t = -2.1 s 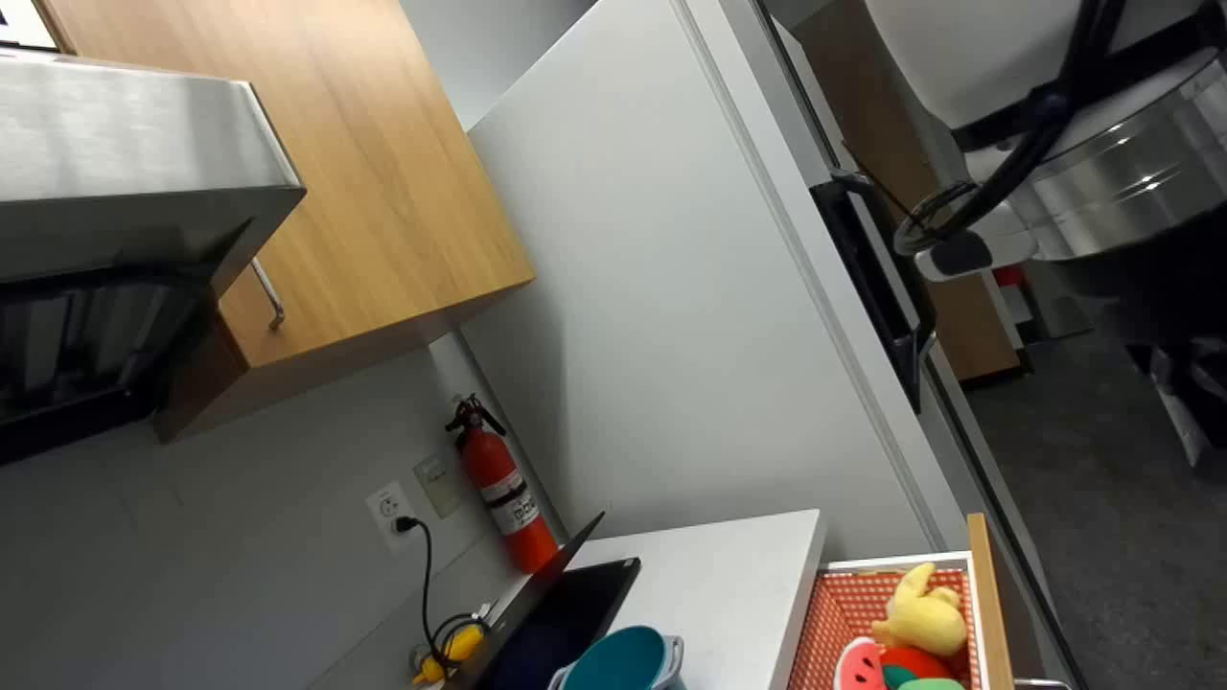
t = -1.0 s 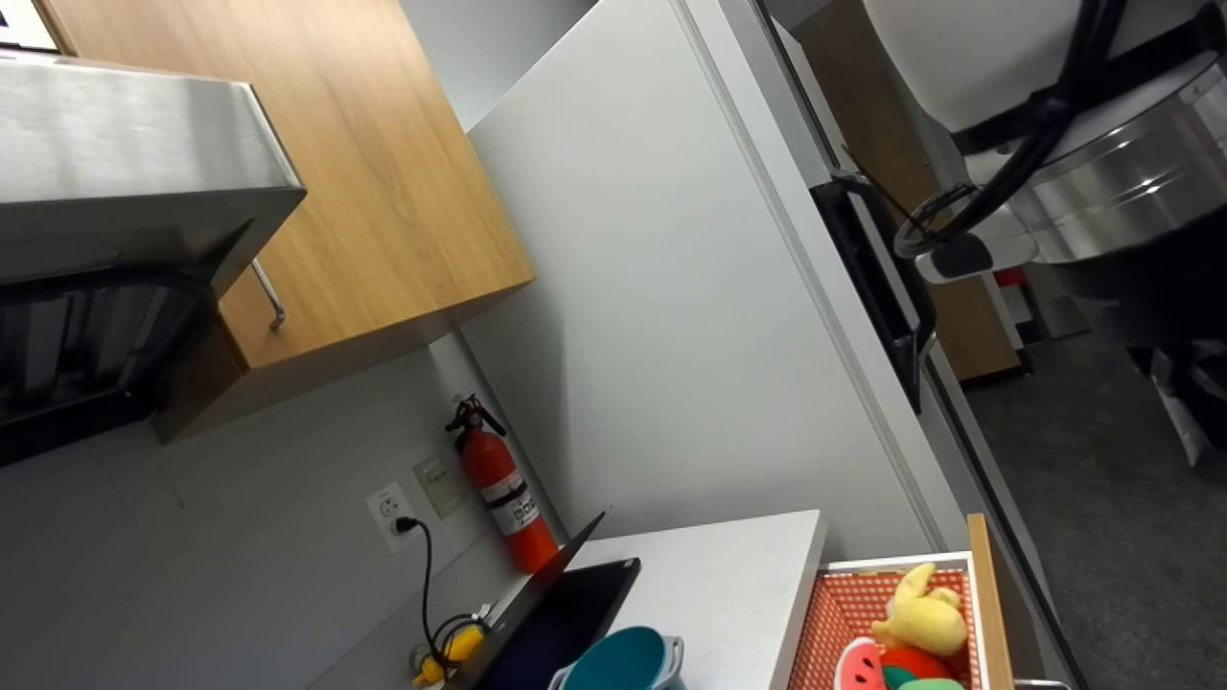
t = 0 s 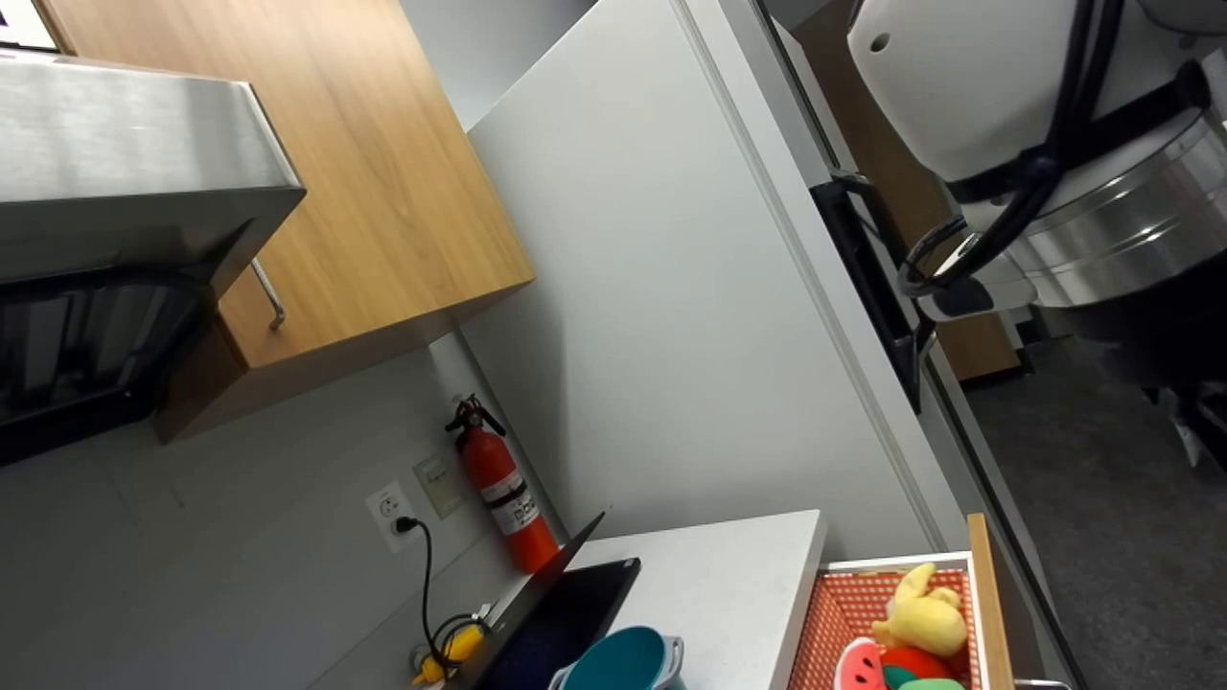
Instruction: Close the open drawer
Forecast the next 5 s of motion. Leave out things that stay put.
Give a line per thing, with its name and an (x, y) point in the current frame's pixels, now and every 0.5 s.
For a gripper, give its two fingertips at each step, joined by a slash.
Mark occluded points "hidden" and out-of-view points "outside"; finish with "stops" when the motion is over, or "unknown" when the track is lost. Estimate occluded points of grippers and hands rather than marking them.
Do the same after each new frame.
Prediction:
wooden drawer with plush toys: (905, 640) (905, 640) (905, 640) (905, 640) (905, 640) (905, 640) (905, 640) (903, 640) (887, 641) (856, 643) (827, 645)
gripper: outside outside (1209, 589)/outside (1184, 633)/outside (1173, 663)/outside outside outside outside outside outside (922, 688)/outside

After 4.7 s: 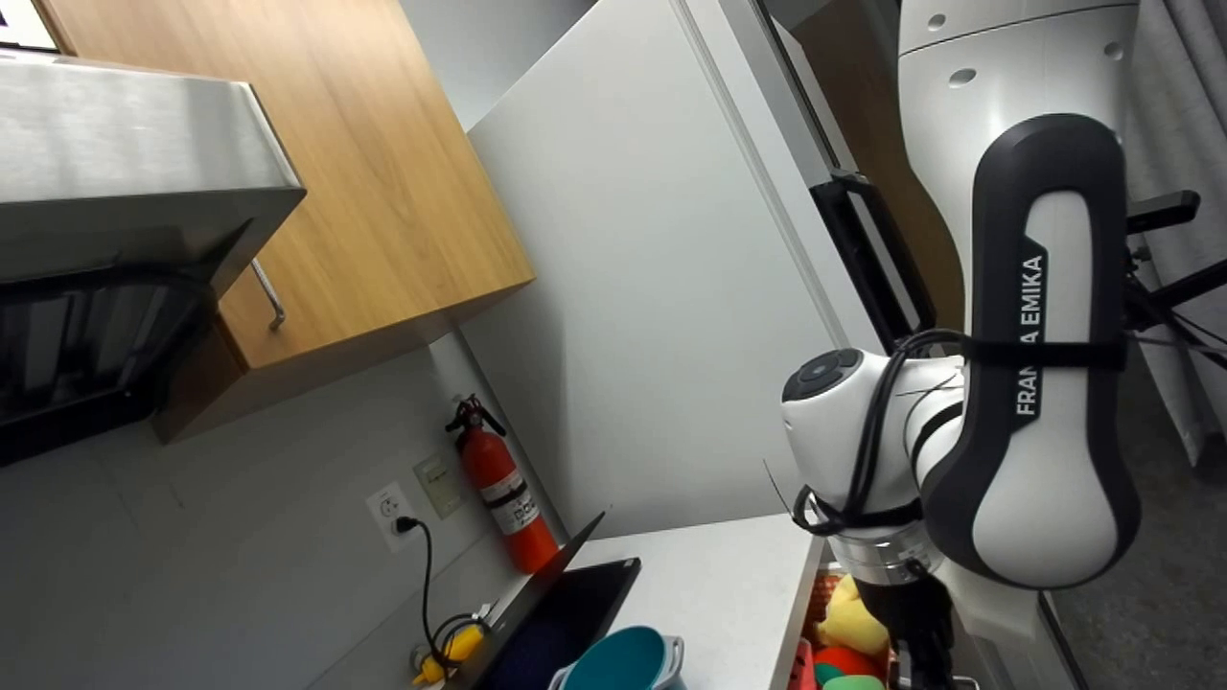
wooden drawer with plush toys: (840, 644) (816, 646) (790, 649) (769, 650) (770, 650) (775, 650) (781, 649) stops
gripper: outside (906, 688)/outside (862, 687)/(862, 688) (840, 686)/(839, 686) (838, 687)/(838, 687) outside outside outside (948, 670)/(948, 671) (994, 640)/(995, 655) (1019, 569)/(1034, 654)

